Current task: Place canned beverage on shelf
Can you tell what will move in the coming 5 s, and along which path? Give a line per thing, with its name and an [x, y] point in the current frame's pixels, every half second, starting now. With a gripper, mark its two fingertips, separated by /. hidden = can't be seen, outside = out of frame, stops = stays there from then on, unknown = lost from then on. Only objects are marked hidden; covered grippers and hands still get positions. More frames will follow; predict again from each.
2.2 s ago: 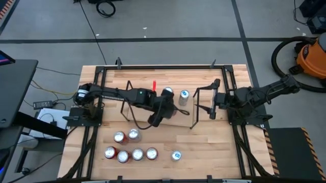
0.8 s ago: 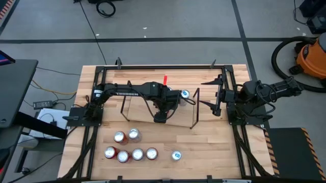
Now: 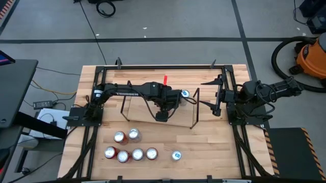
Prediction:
robot's left gripper: [168, 101]/[166, 113] [171, 101]/[169, 113] [176, 111]/[173, 125] [167, 127]/[168, 141] [159, 143]/[161, 158] [154, 143]/[158, 157] [152, 147]/[155, 161] [152, 148]/[155, 161] [152, 148]/[154, 161] [152, 147]/[154, 161] [153, 144]/[155, 157]
robot's right gripper: [198, 101]/[201, 84] [197, 102]/[200, 85] [197, 102]/[199, 85] [197, 105]/[199, 88] [194, 107]/[195, 90] stops

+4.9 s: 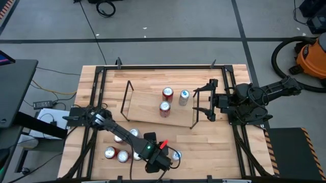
robot's left gripper: [153, 145]/[154, 158] [154, 143]/[155, 155] [156, 131]/[158, 143] [159, 126]/[159, 138] [158, 119]/[158, 131] [145, 108]/[146, 120] [145, 97]/[145, 108] [148, 83]/[148, 93] [150, 82]/[148, 91] [154, 89]/[147, 96] [155, 90]/[149, 98]
robot's right gripper: [192, 108]/[193, 91] [192, 108]/[193, 91] [192, 108]/[193, 91] [192, 108]/[193, 92] [192, 108]/[193, 92] [192, 109]/[192, 92] [192, 109]/[192, 93] [191, 107]/[192, 91] [191, 103]/[193, 87] [190, 97]/[194, 81] [190, 99]/[193, 83]

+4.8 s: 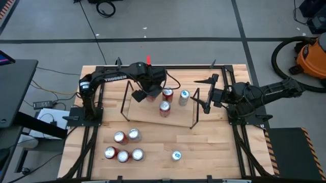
robot's left gripper: [154, 89]/[147, 96] [155, 90]/[150, 99] [155, 88]/[150, 96] [155, 87]/[151, 97] [154, 84]/[150, 96] [147, 80]/[144, 92] [148, 75]/[145, 87] [151, 76]/[149, 88] [150, 77]/[147, 89] [152, 93]/[151, 107] [144, 120]/[145, 135]
robot's right gripper: [190, 97]/[194, 82] [190, 99]/[193, 83] [190, 99]/[193, 83] [190, 99]/[193, 83] [190, 99]/[193, 83] [190, 99]/[193, 83] [190, 100]/[193, 84] [190, 100]/[193, 84] [190, 100]/[193, 84] [190, 100]/[193, 84] [191, 105]/[192, 89]

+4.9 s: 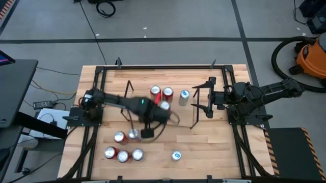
robot's left gripper: [147, 115]/[148, 130] [142, 125]/[142, 138] [148, 118]/[149, 129] [156, 121]/[156, 132] [161, 122]/[160, 133] [155, 116]/[155, 127] [153, 113]/[155, 123] [150, 129]/[153, 138] [132, 143]/[137, 152] [119, 152]/[126, 161] [125, 147]/[131, 155]

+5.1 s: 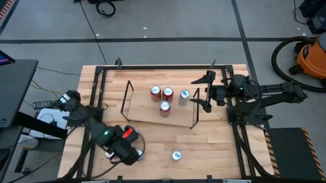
robot's left gripper: [128, 141]/[135, 151] [145, 112]/[150, 122] [152, 101]/[157, 110] [156, 94]/[162, 105] [161, 97]/[168, 108] [164, 100]/[170, 111] [165, 103]/[171, 114] [165, 104]/[170, 114] [157, 108]/[162, 118] [143, 106]/[148, 116] [140, 100]/[145, 110]

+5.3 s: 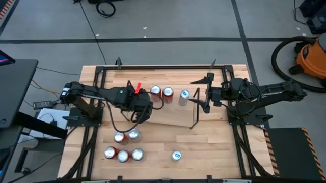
robot's left gripper: [138, 98]/[144, 108] [139, 95]/[145, 105] [136, 96]/[146, 101] [135, 95]/[143, 102] [139, 86]/[147, 94] [140, 87]/[146, 95] [138, 87]/[144, 94] [139, 84]/[146, 91] [140, 87]/[148, 93] [141, 87]/[148, 93] [141, 88]/[149, 95]

